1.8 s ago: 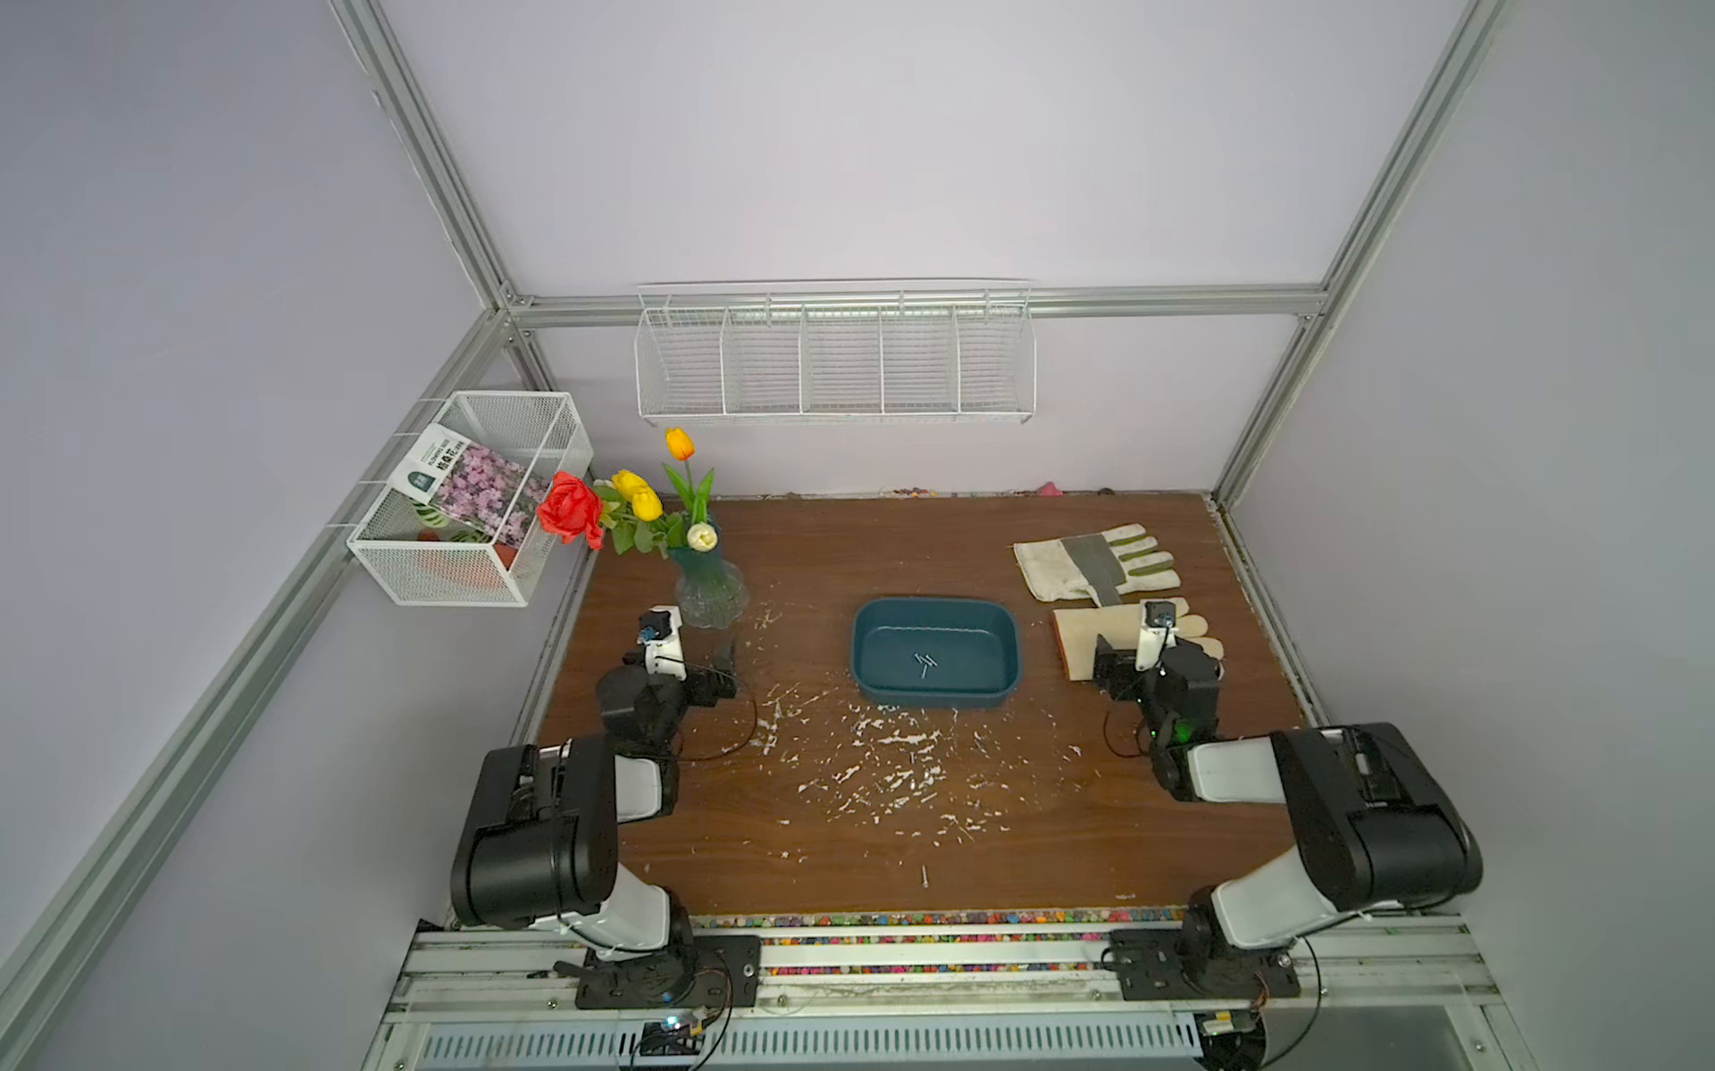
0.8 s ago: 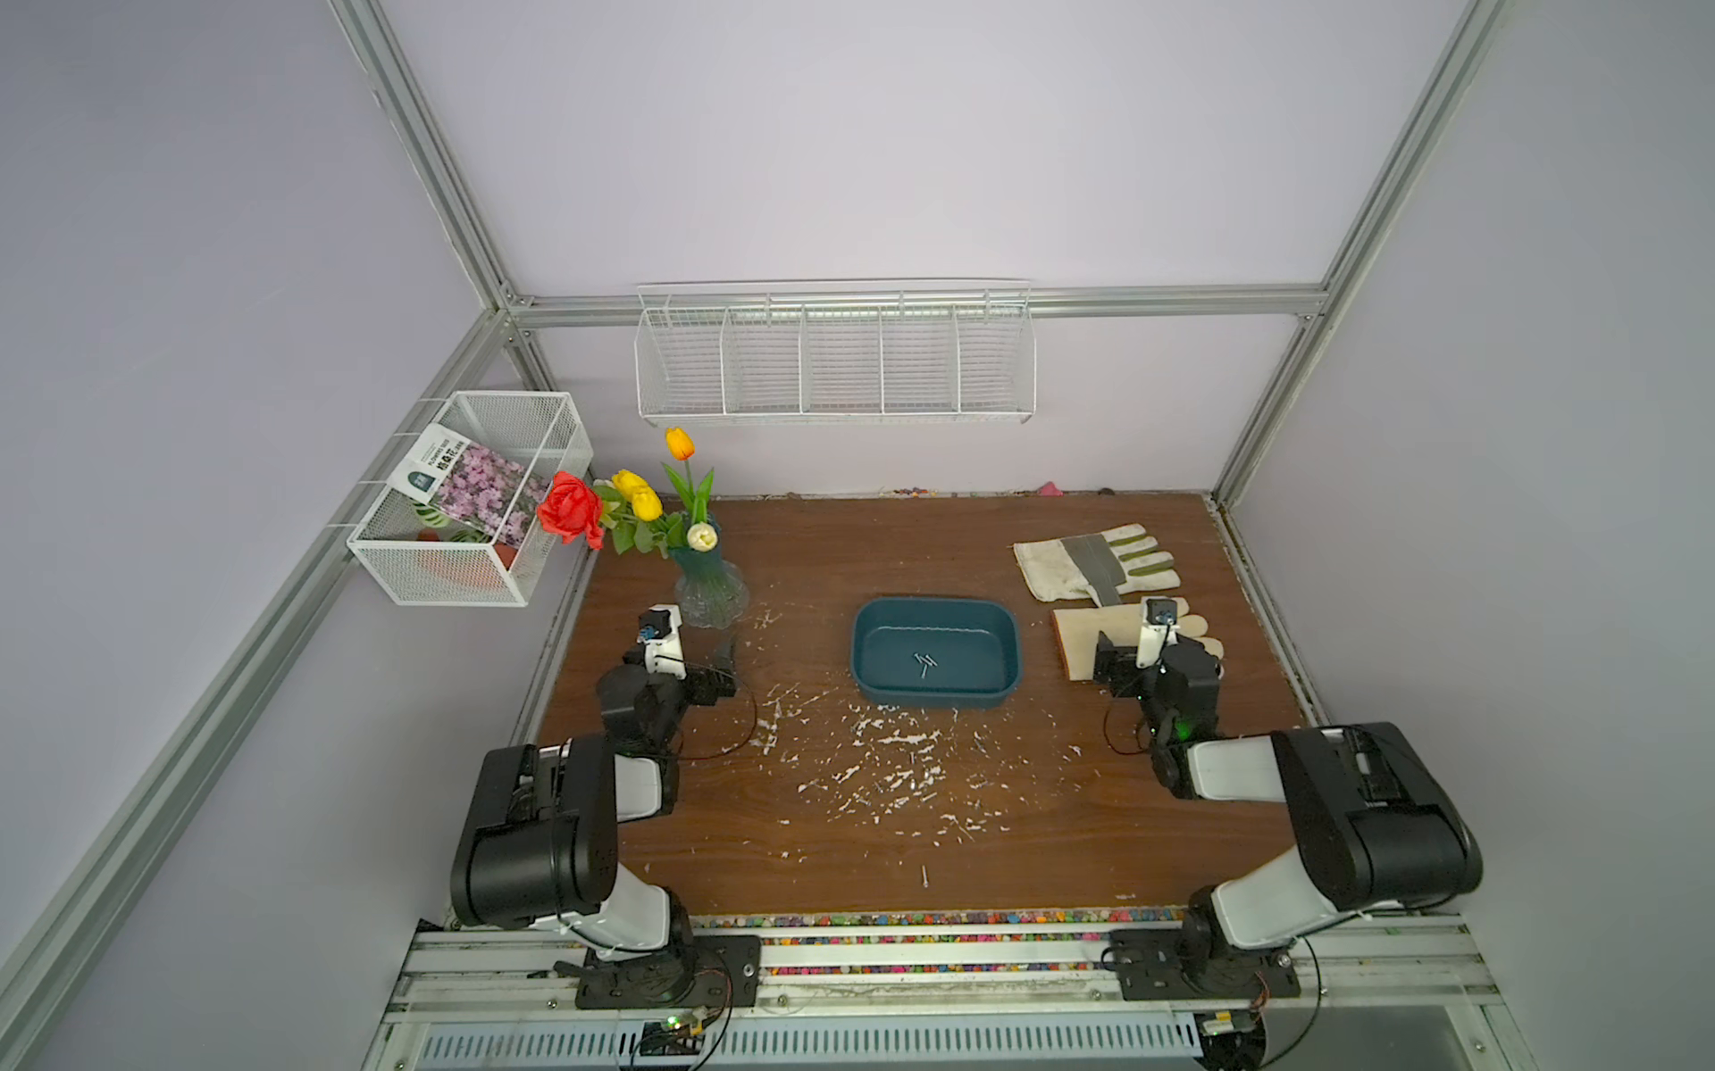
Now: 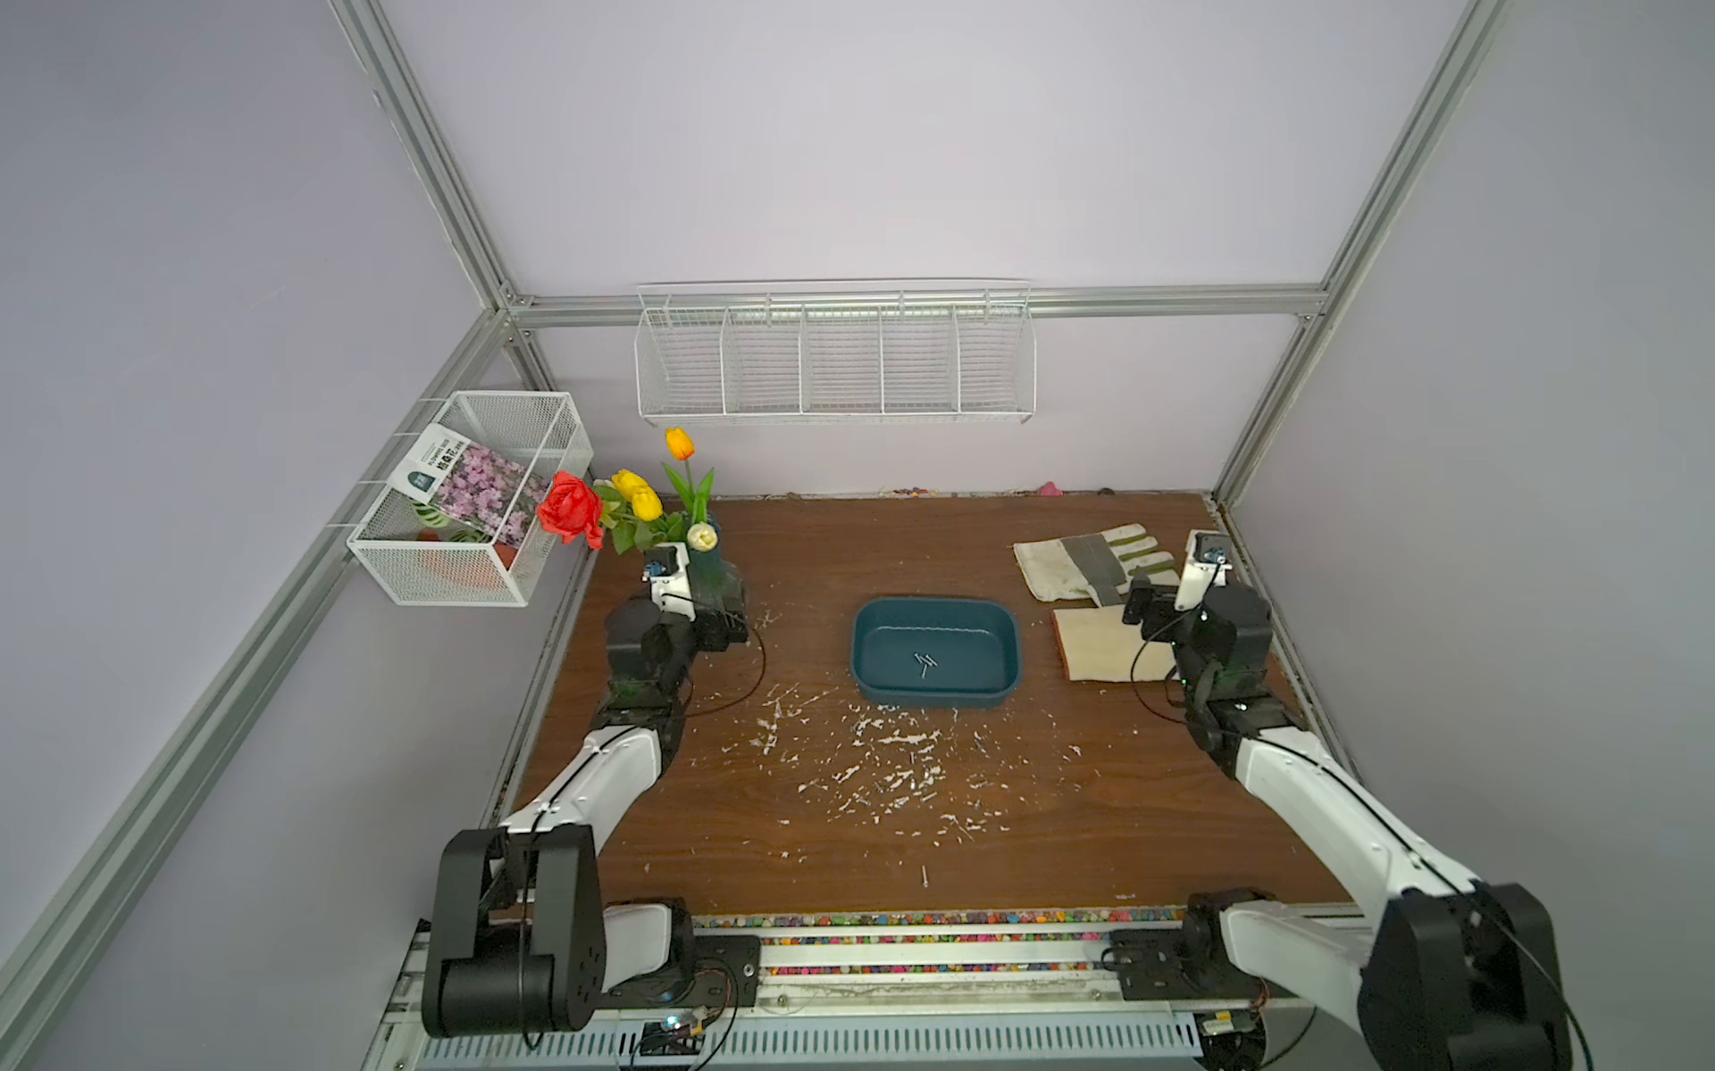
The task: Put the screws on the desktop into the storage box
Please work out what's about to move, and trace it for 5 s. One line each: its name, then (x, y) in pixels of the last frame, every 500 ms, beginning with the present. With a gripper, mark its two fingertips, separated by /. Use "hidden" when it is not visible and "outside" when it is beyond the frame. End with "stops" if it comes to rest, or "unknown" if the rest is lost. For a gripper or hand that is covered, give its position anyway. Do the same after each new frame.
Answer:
left gripper: (729, 586)/(748, 586) (820, 576)/(841, 576) (831, 640)/(855, 647) (840, 690)/(860, 704) (845, 704)/(863, 723) (849, 710)/(866, 731) stops
right gripper: (1125, 573)/(1144, 573) (1091, 578)/(1112, 578) (1042, 677)/(1061, 670) (1023, 737)/(1035, 722) (1000, 758)/(1008, 742) (975, 772)/(981, 756) (968, 785)/(974, 769) stops

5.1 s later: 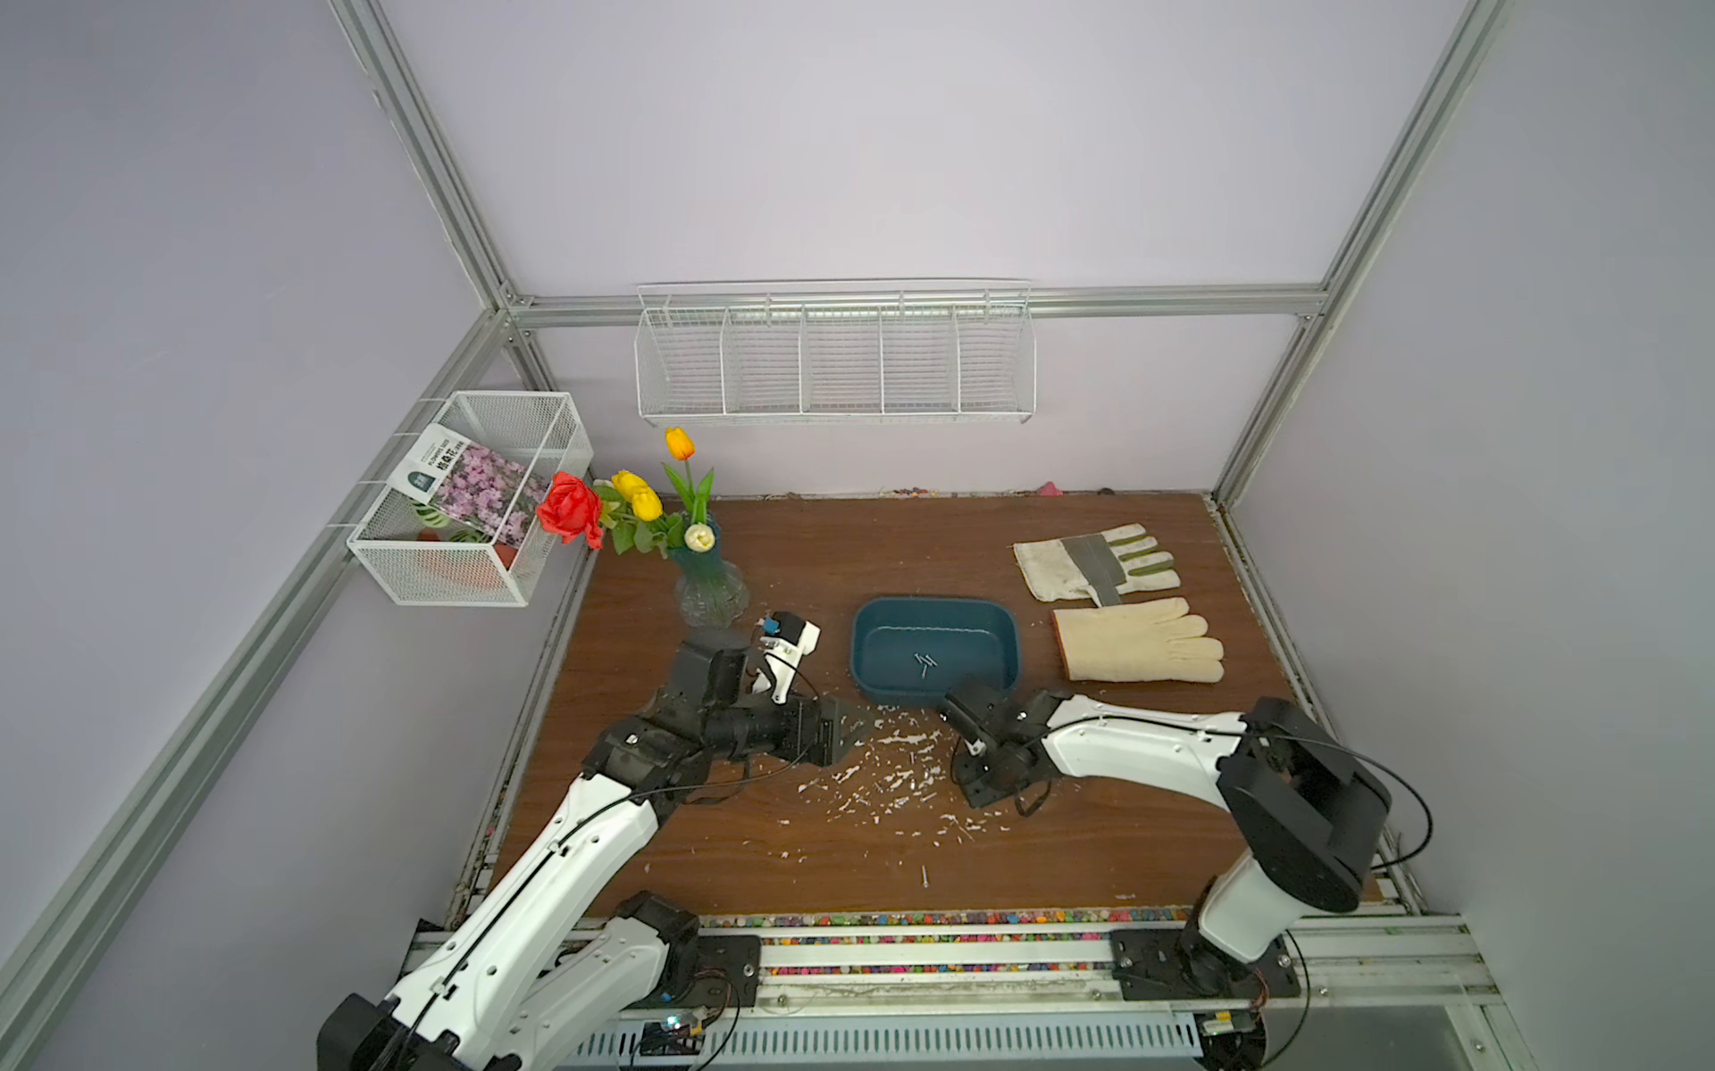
right gripper: (970, 787)/(973, 782) (973, 769)/(976, 764) (988, 679)/(991, 674) (968, 629)/(971, 624) (958, 630)/(960, 624) (957, 640)/(960, 632) (957, 651)/(961, 639) (957, 661)/(962, 645) (963, 691)/(970, 675) (970, 721)/(977, 705) (975, 744)/(983, 728)

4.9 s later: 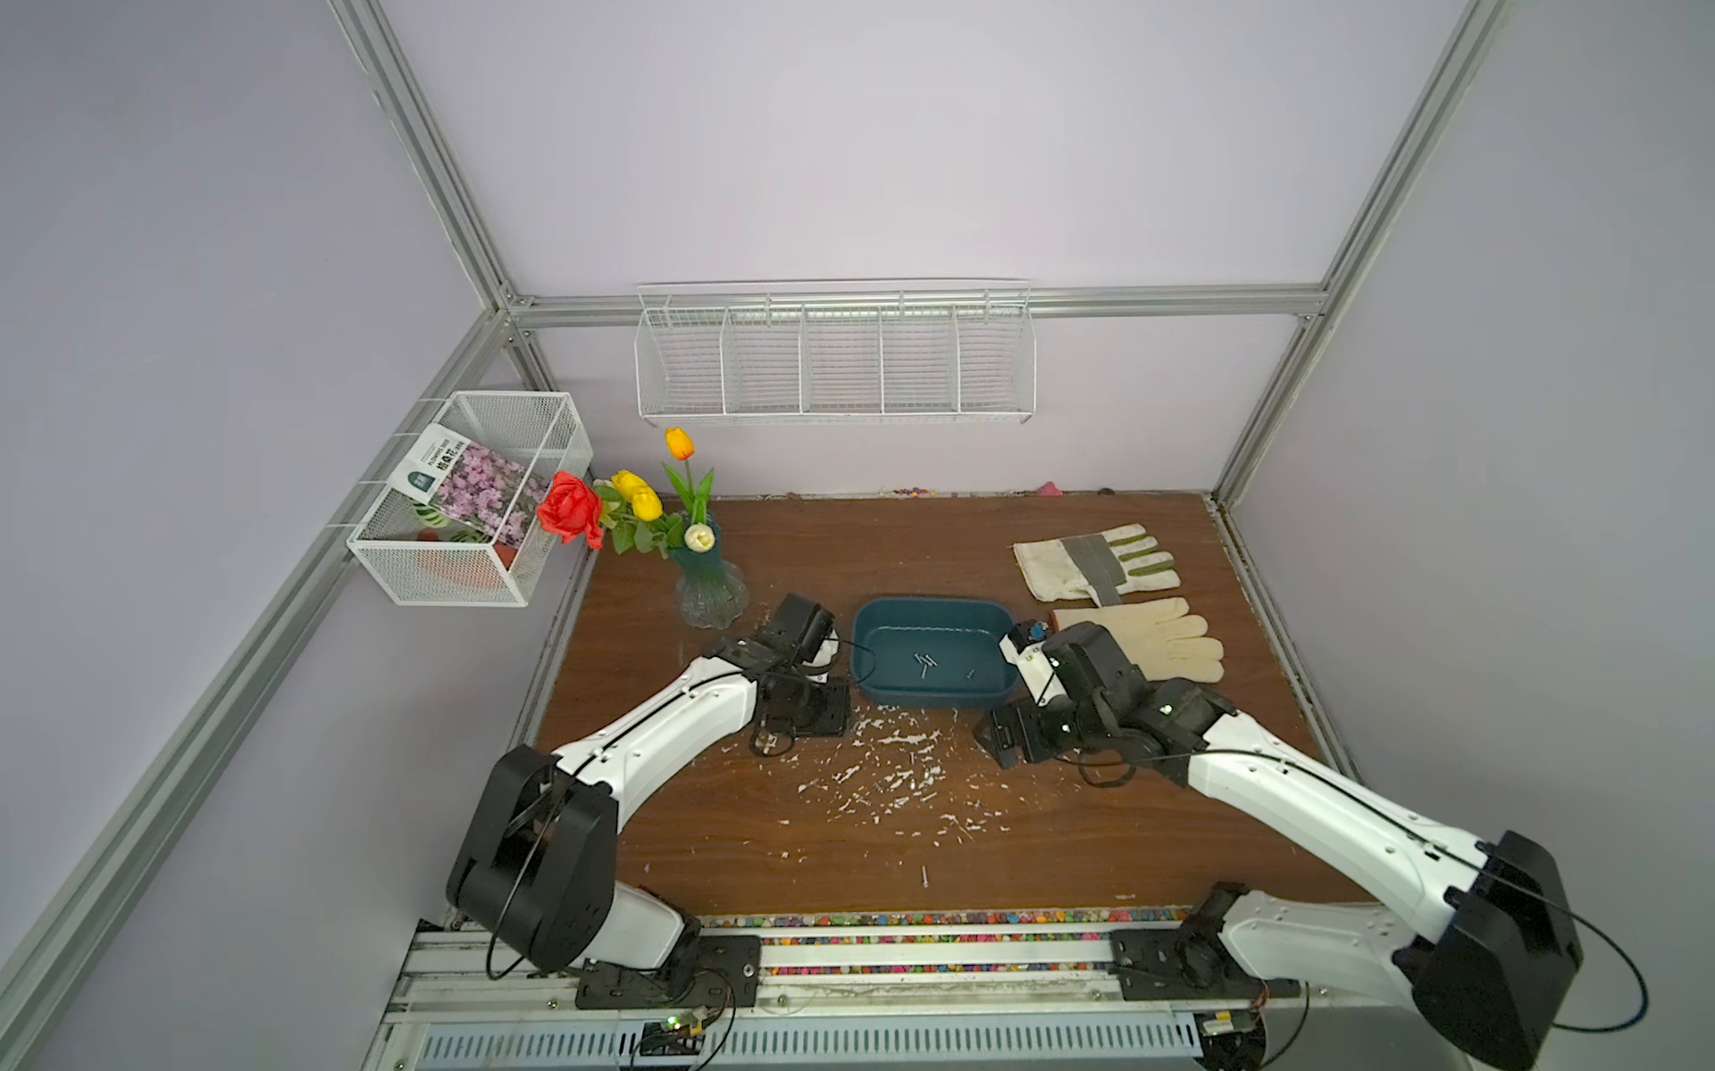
small silver screw: (857, 720) hidden hidden hidden hidden hidden hidden hidden hidden (906, 659) (906, 659)
left gripper: (852, 710)/(857, 726) (853, 711)/(859, 727) (855, 712)/(860, 728) (857, 712)/(862, 728) (857, 714)/(863, 726) (857, 716)/(862, 724) (859, 711)/(862, 717) (869, 681)/(872, 686) (882, 660)/(886, 669) (895, 643)/(900, 656) (895, 668)/(898, 684)

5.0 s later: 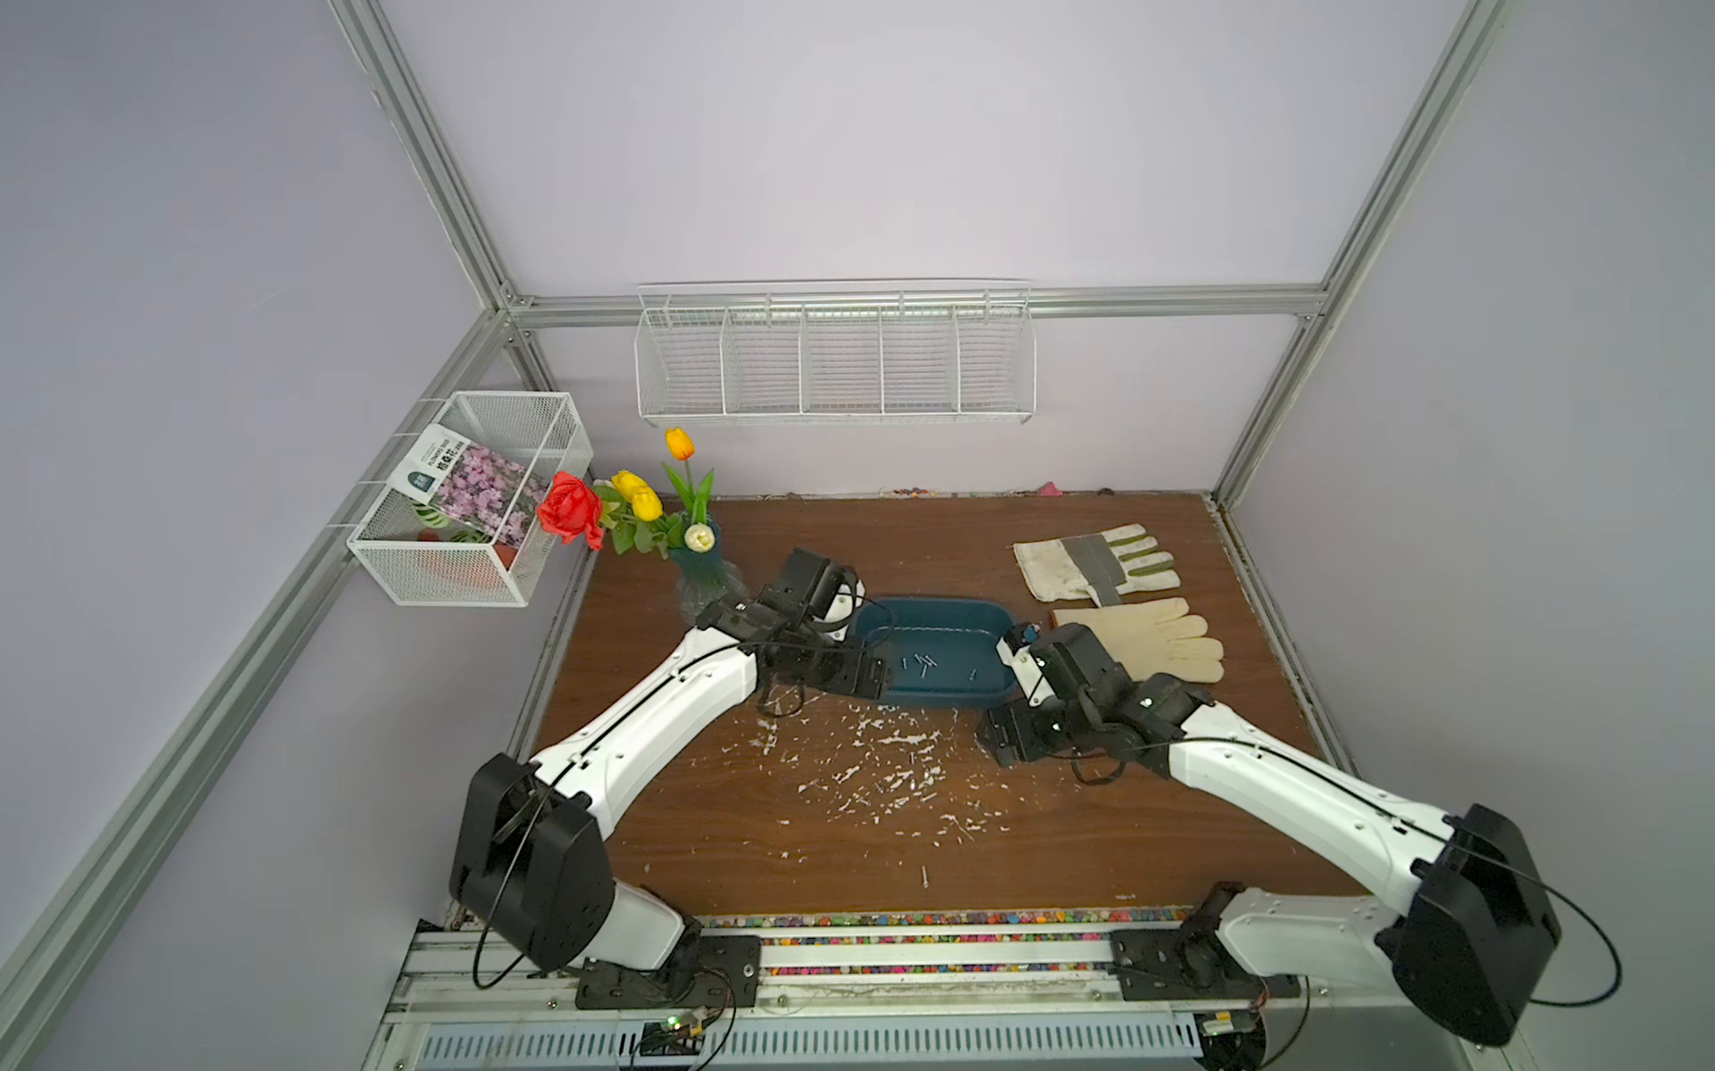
left gripper: (895, 669)/(898, 685) (878, 706)/(882, 726) (872, 728)/(877, 748) stops
right gripper: (975, 744)/(983, 728) (975, 746)/(983, 730) (973, 747)/(981, 731) (970, 748)/(977, 734) (970, 750)/(975, 736) (970, 750)/(975, 739) (970, 748)/(974, 741) (971, 749)/(974, 743) (973, 752)/(975, 747) (966, 677)/(969, 671) (948, 654)/(953, 642)

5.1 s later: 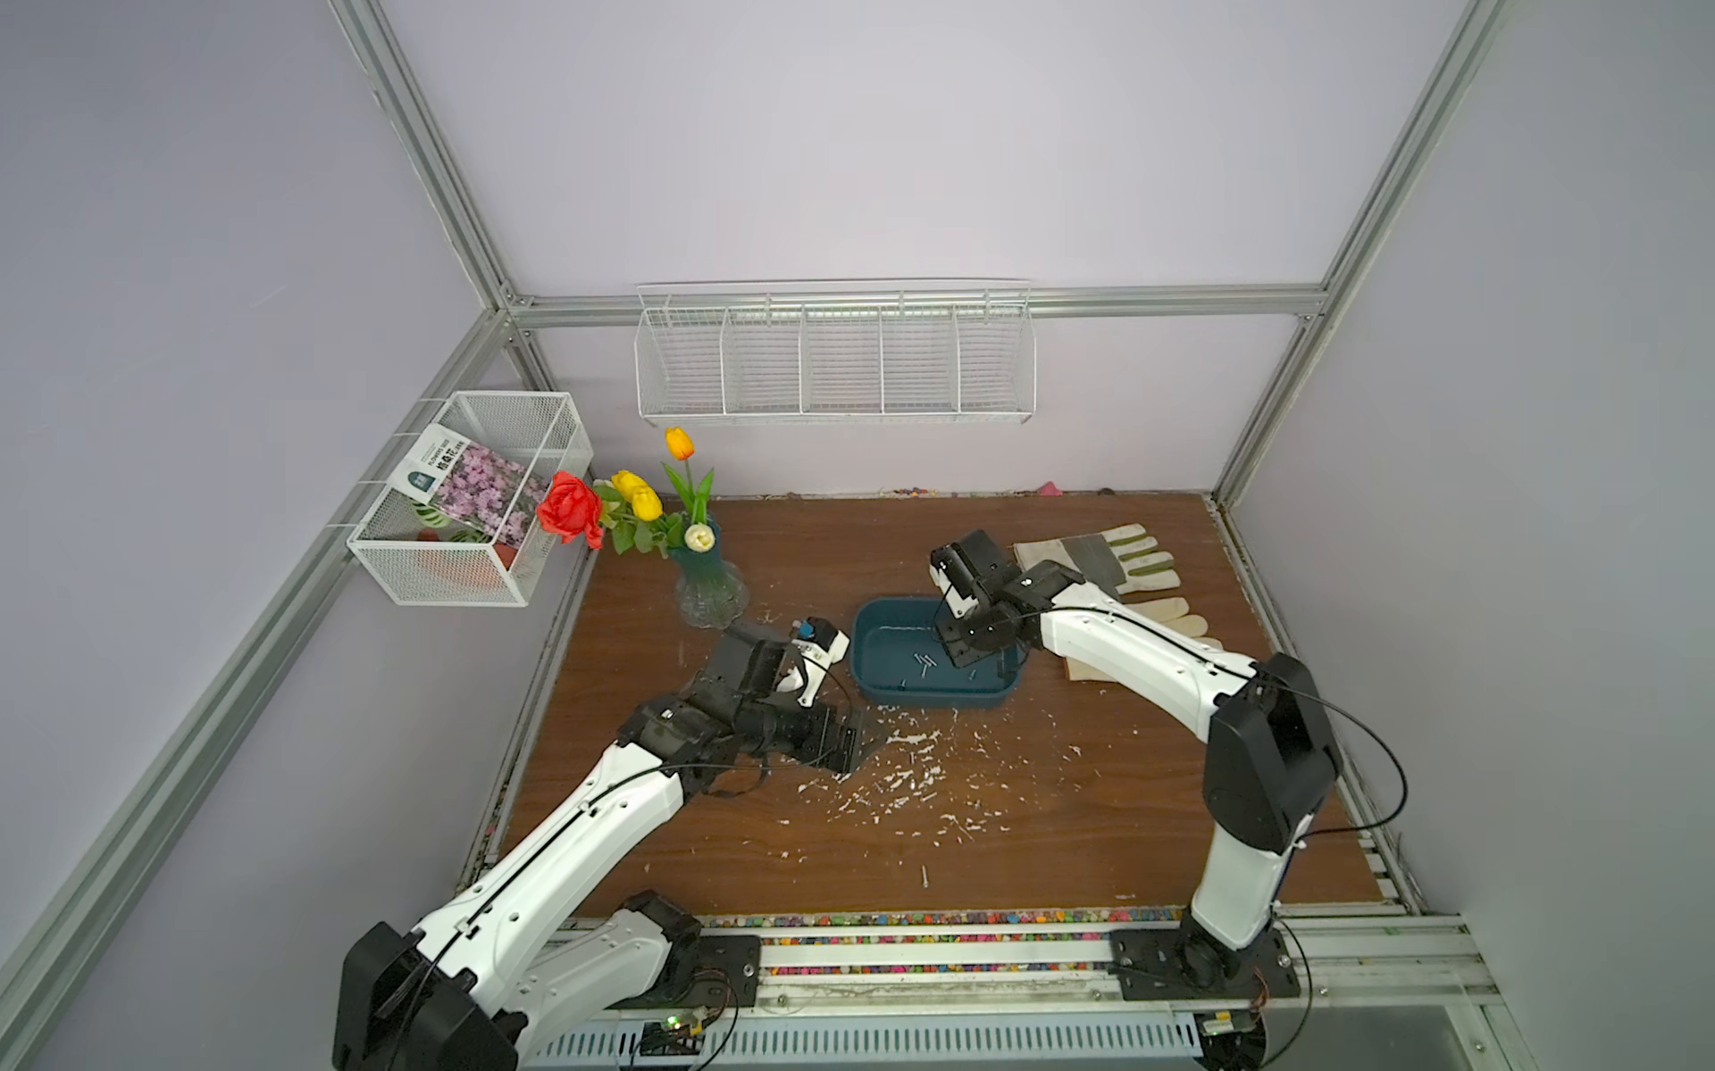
left gripper: (879, 728)/(884, 747) (879, 726)/(884, 744) (893, 740)/(894, 759) (902, 735)/(902, 753) (910, 736)/(910, 755) (919, 742)/(916, 760) stops
right gripper: (946, 653)/(951, 640) (967, 680)/(973, 664) (972, 704)/(980, 688) (987, 711)/(995, 695) (993, 712)/(1002, 696) stops

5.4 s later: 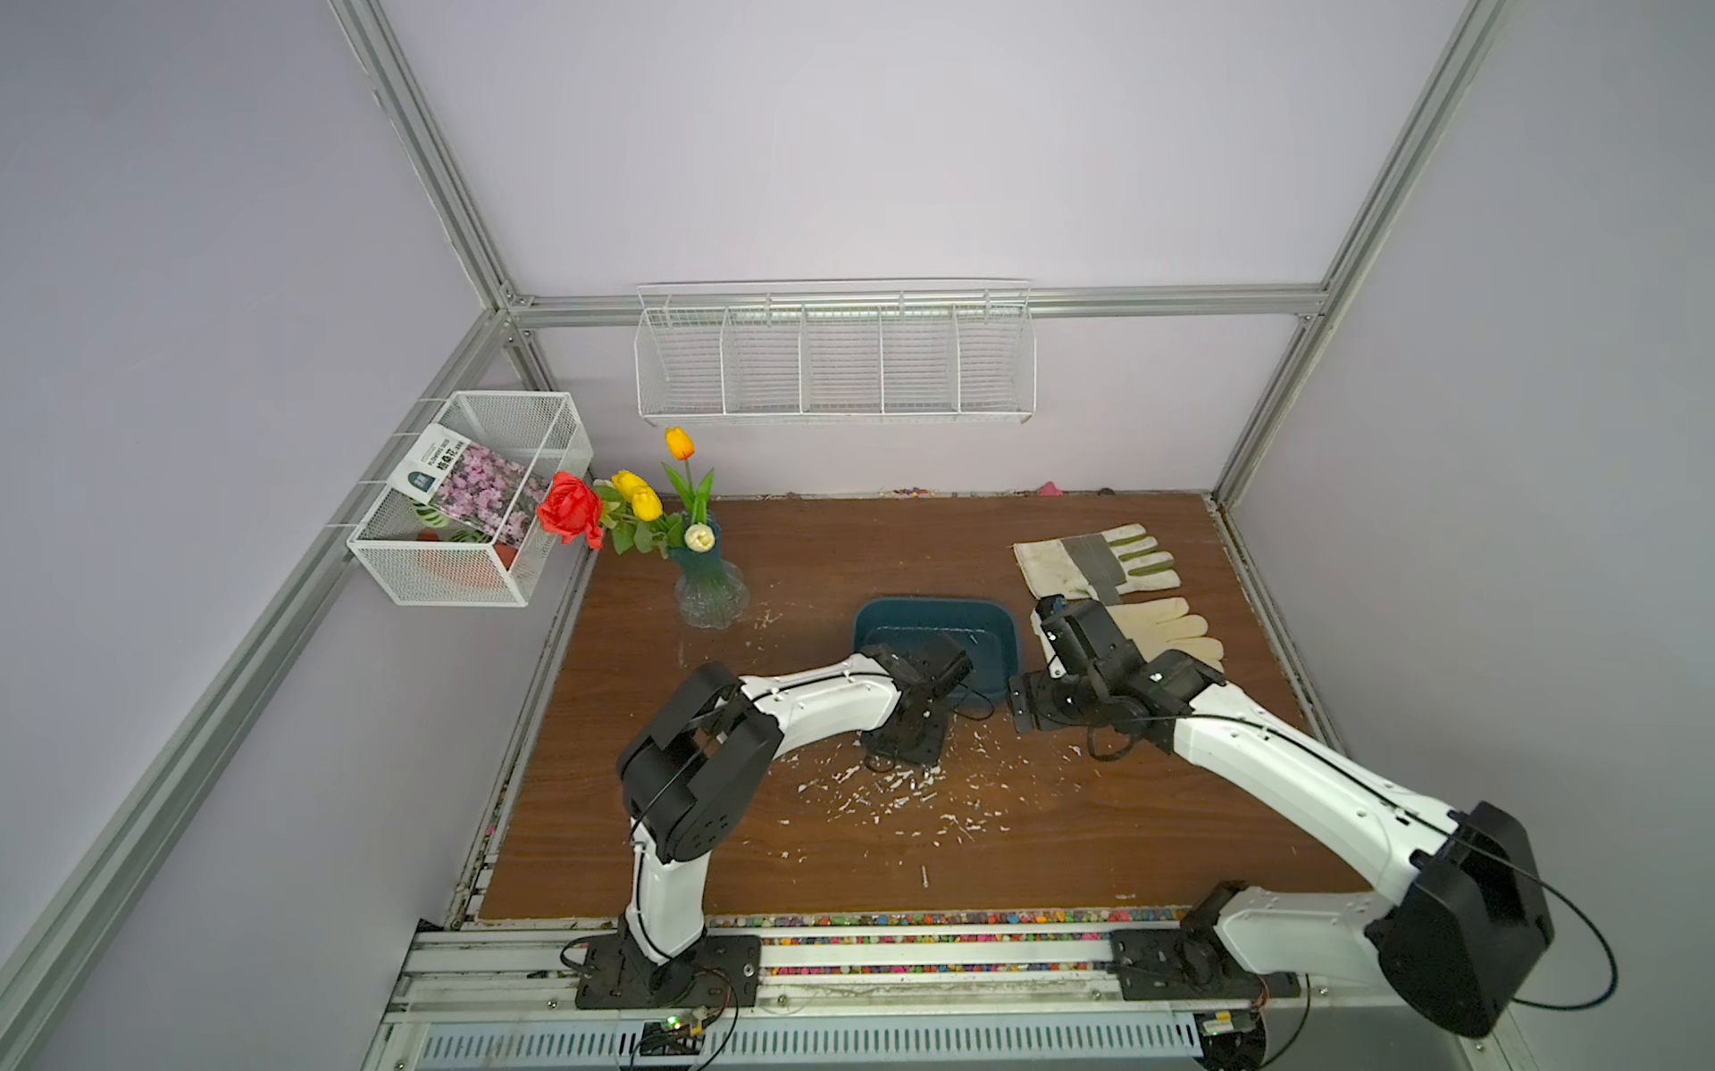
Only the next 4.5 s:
left gripper: (927, 750)/(927, 755) (927, 744)/(927, 749) (927, 693)/(927, 698) (926, 622)/(926, 628) (921, 628)/(921, 640) (904, 675)/(903, 691) (890, 731)/(887, 750) (890, 750)/(888, 769) stops
right gripper: (1010, 707)/(1018, 691) (1011, 706)/(1019, 690) (1016, 704)/(1024, 688) (1015, 704)/(1023, 688) (1011, 706)/(1019, 690) (990, 731)/(998, 715) (968, 767)/(976, 751) (964, 792)/(972, 776) (963, 802)/(970, 786) (962, 812)/(968, 796)

